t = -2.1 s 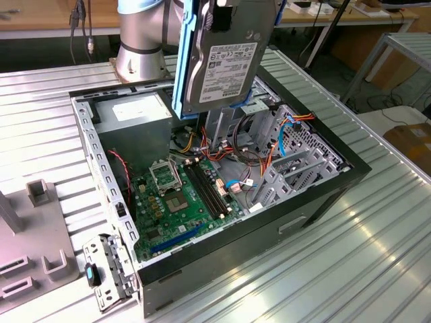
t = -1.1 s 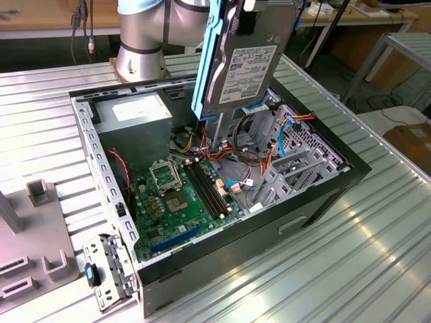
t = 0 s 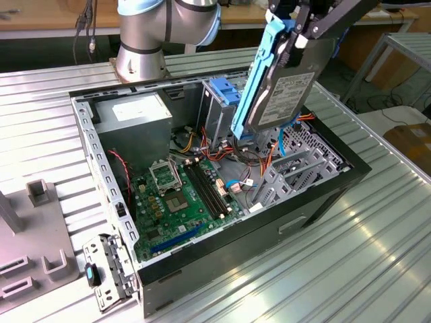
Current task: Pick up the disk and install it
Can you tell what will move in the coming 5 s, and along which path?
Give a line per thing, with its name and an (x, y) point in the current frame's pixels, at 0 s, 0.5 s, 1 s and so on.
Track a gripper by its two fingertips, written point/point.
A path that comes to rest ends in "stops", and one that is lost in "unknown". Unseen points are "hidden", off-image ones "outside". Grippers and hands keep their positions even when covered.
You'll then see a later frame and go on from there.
hard disk in blue caddy: (288, 79) (303, 85) (315, 96) (317, 106) (318, 112) (318, 117) (317, 121) (316, 124) (315, 128) (314, 132) (313, 135)
gripper: (267, 48)/(282, 62) (293, 53)/(308, 66) (310, 61)/(325, 73) (313, 75)/(328, 88) (319, 83)/(333, 95) (318, 89)/(331, 101) (318, 93)/(331, 105) (318, 98)/(330, 110) (316, 102)/(328, 114) (314, 106)/(327, 119) (313, 109)/(325, 121)

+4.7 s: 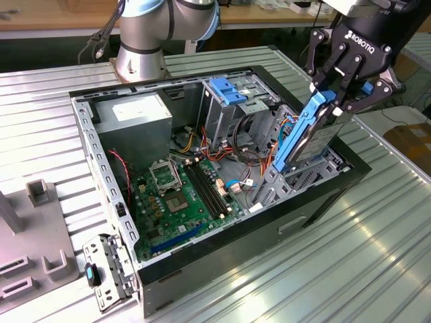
hard disk in blue caddy: (314, 133) (313, 135) (311, 138) (310, 139) (309, 141) (308, 143) (307, 145) (306, 147) (305, 149) (304, 151) (302, 153)
gripper: (314, 107)/(326, 120) (312, 111)/(324, 123) (311, 113)/(323, 125) (310, 115)/(322, 128) (309, 117)/(321, 129) (307, 120)/(319, 132) (306, 123)/(317, 135) (304, 125)/(315, 138) (302, 129)/(313, 141) (301, 130)/(312, 142) (300, 133)/(311, 144)

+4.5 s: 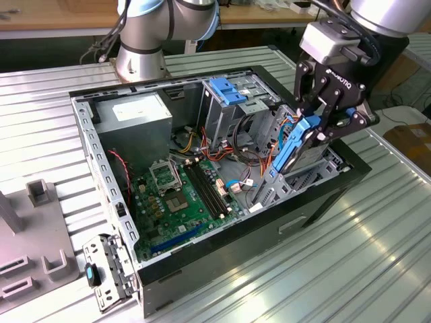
hard disk in blue caddy: (304, 151) (302, 153) (301, 156) (299, 158) (297, 161) (294, 165) (291, 170) (289, 174) (286, 178) stops
gripper: (301, 130)/(312, 142) (300, 133)/(311, 144) (297, 137)/(308, 149) (295, 140)/(305, 152) (294, 143)/(304, 155) (292, 146)/(302, 158) (291, 147)/(301, 159) (290, 145)/(303, 161) (291, 145)/(304, 160) (306, 150)/(307, 150) (306, 150)/(307, 150)

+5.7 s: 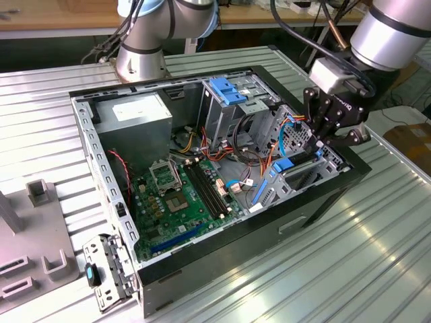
gripper: (312, 147)/(313, 148) (323, 137)/(324, 138) (324, 135)/(324, 136) (324, 128)/(325, 129) (319, 119)/(319, 119) (318, 119)/(319, 119) (316, 117)/(323, 121) (316, 115)/(323, 120) stops

